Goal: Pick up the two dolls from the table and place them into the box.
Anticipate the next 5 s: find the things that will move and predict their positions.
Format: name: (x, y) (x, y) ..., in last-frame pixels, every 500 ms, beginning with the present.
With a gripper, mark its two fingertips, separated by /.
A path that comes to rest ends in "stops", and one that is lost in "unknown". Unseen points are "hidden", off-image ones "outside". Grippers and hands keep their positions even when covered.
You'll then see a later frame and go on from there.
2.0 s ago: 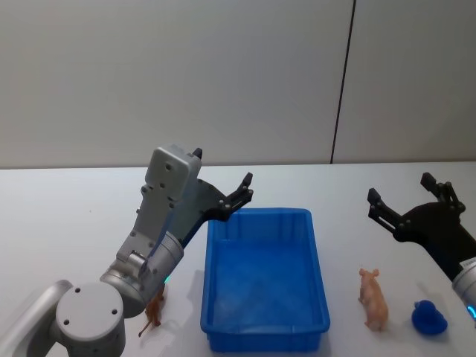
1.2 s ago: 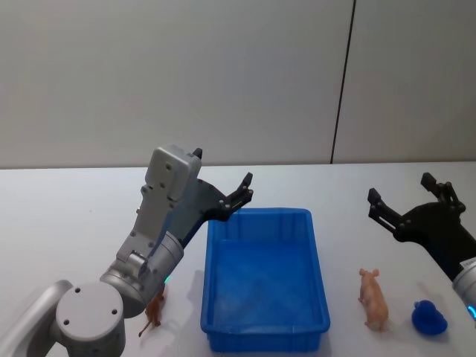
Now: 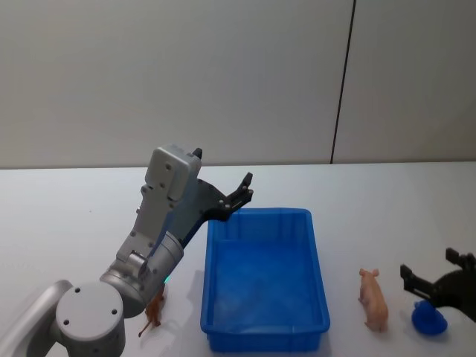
blue rubber duck: (429, 318) (429, 318) (429, 318) (430, 315) (422, 298) (402, 260) (363, 272) (325, 284) (287, 296) (278, 293) (275, 287)
robot's right gripper: (403, 272)/(446, 255) (407, 302)/(447, 284) (406, 322)/(445, 303) (413, 323)/(439, 311) (415, 308)/(434, 299) (390, 264)/(405, 256) (332, 250)/(343, 242) (277, 267)/(294, 252) (271, 265)/(303, 238) (316, 256)/(353, 233) (353, 275)/(391, 255)

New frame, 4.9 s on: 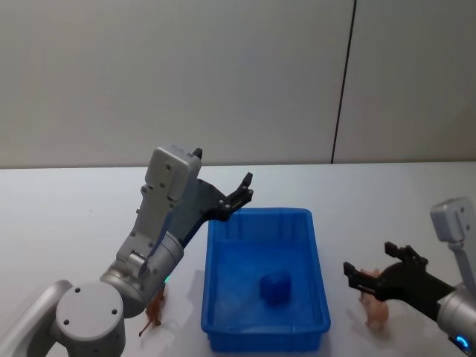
blue rubber duck: (275, 287) (274, 288) (274, 288) (274, 288) (274, 288) (274, 288) (273, 285) (270, 272) (273, 262) (274, 256) (274, 256)
pink toy pig: (373, 300) (373, 300) (374, 294) (375, 288) (375, 275) (364, 235) (328, 235) (299, 299) (285, 305) (277, 309) (277, 309)
robot's left gripper: (200, 150)/(247, 174) (200, 150)/(247, 174) (200, 150)/(247, 174) (200, 150)/(247, 174) (200, 150)/(247, 174) (200, 150)/(247, 174) (200, 150)/(247, 174) (200, 150)/(247, 174) (200, 150)/(247, 174) (200, 150)/(247, 174) (178, 165)/(226, 188)
robot's right gripper: (346, 269)/(385, 249) (360, 292)/(398, 273) (356, 308)/(392, 291) (362, 302)/(383, 293) (370, 280)/(384, 274) (359, 236)/(373, 230) (315, 230)/(327, 222) (279, 254)/(302, 237) (304, 252)/(339, 229) (344, 249)/(381, 229) (359, 248)/(396, 230)

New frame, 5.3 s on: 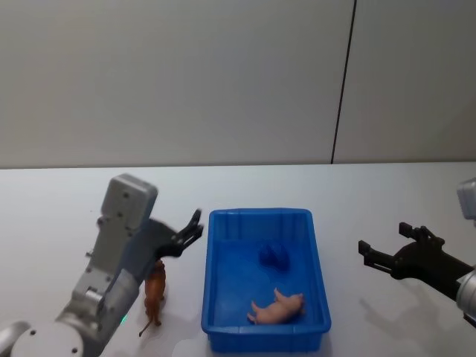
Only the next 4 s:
brown toy lion: (155, 289) (155, 289) (155, 289) (155, 289) (155, 289) (161, 285) (172, 265) (197, 234) (238, 266)
robot's left gripper: (147, 191)/(196, 211) (117, 235)/(166, 251) (118, 255)/(164, 270) (128, 268)/(172, 281) (140, 280)/(177, 292) (152, 288)/(169, 295) (162, 266)/(176, 273) (187, 219)/(202, 227) (211, 198)/(235, 214)

